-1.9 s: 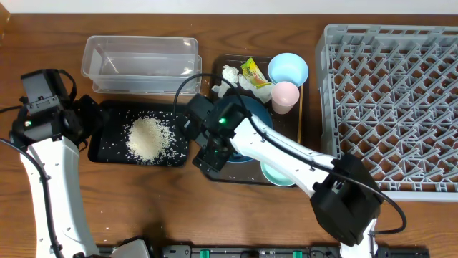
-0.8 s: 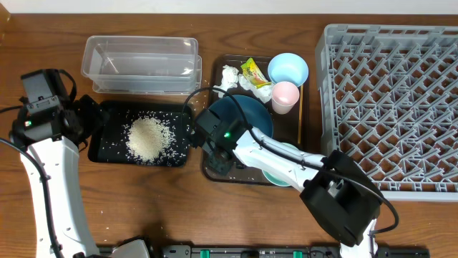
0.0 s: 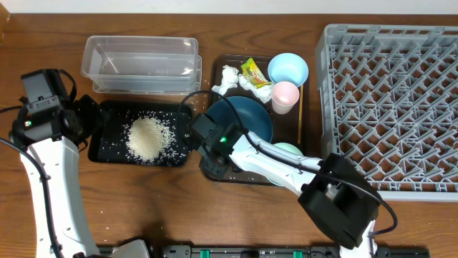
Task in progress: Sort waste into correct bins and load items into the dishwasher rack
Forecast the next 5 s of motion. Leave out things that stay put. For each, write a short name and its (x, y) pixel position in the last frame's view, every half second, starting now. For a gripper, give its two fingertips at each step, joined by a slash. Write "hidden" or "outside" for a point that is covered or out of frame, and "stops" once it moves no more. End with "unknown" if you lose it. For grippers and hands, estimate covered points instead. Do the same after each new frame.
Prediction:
dark blue plate: (239, 129) (238, 128) (237, 124) (236, 84) (286, 61) (337, 39) (368, 29) (378, 34) (389, 39) (400, 63) (404, 79)
right gripper: (217, 155)/(220, 150) (216, 154)/(220, 149) (215, 149)/(219, 144) (217, 112)/(221, 108) (273, 79)/(276, 75) (330, 46)/(332, 42) (364, 31)/(367, 27) (374, 35)/(376, 31) (383, 39)/(386, 35) (401, 57)/(404, 52) (411, 66)/(414, 61)

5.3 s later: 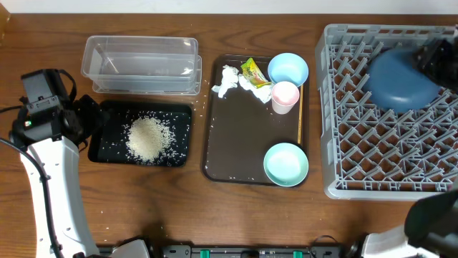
pink cup: (285, 97) (285, 97) (285, 97) (285, 97) (285, 97) (285, 97) (284, 99) (283, 98) (362, 67) (440, 37) (447, 42)
right gripper: (411, 64)/(414, 59) (409, 71)/(416, 57) (358, 73)/(360, 59) (280, 82)/(278, 66) (275, 91)/(278, 78) (270, 100)/(279, 90) (271, 100)/(278, 93) (271, 100)/(276, 95) (361, 67)/(365, 67) (450, 34)/(454, 40) (455, 39)/(457, 46)

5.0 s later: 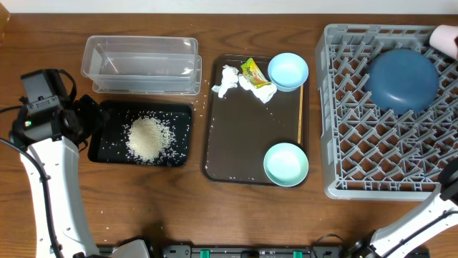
pink cup: (447, 42) (447, 52) (453, 57) (454, 66) (453, 79) (453, 82) stops
right gripper: (455, 39)/(457, 46) outside outside outside outside outside (442, 69)/(454, 84) (442, 69)/(456, 84) (445, 72)/(456, 86) (453, 79)/(456, 90) outside

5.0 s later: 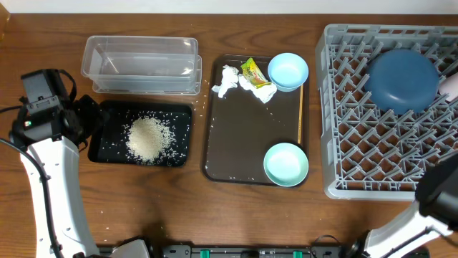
light blue bowl: (288, 72) (288, 72) (288, 72) (288, 72) (288, 72) (284, 70) (281, 69) (302, 57) (354, 76) (377, 92) (388, 110)
right gripper: outside outside (274, 70)/(289, 66) (268, 78)/(282, 73) (268, 78)/(275, 75) (265, 75)/(272, 72) (263, 72)/(268, 70) (296, 53)/(300, 50) (352, 64)/(356, 60) (384, 78)/(387, 75) (403, 101)/(406, 97)

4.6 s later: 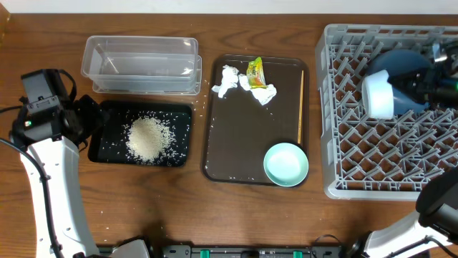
light blue bowl: (378, 95) (391, 113) (396, 116) (398, 128) (397, 128) (397, 128) (395, 126) (399, 125) stops
right gripper: (387, 82)/(390, 78) (407, 105)/(410, 102) (416, 115)/(419, 112) (421, 123)/(422, 118) (424, 122)/(427, 111) (398, 120)/(403, 110) (397, 120)/(402, 111) (404, 111)/(409, 106) (403, 113)/(407, 107) (401, 114)/(405, 108) (399, 115)/(404, 110)

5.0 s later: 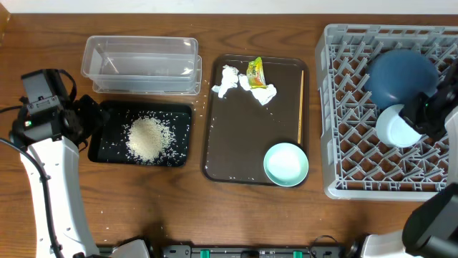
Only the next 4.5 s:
light blue bowl: (399, 125) (399, 124) (395, 116) stops
mint green bowl: (286, 165) (286, 165) (286, 165) (286, 165) (286, 165) (286, 165) (286, 165) (289, 158) (305, 122) (402, 84)
grey dishwasher rack: (392, 112) (392, 110) (391, 104) stops
right gripper: (399, 115)/(404, 110) (398, 110)/(402, 105) (393, 104)/(397, 99) (379, 101)/(384, 94) (327, 106)/(332, 93) (245, 161)/(262, 154) (255, 174)/(271, 168) (264, 165)/(274, 161) (281, 128)/(287, 125) (384, 89)/(388, 84)

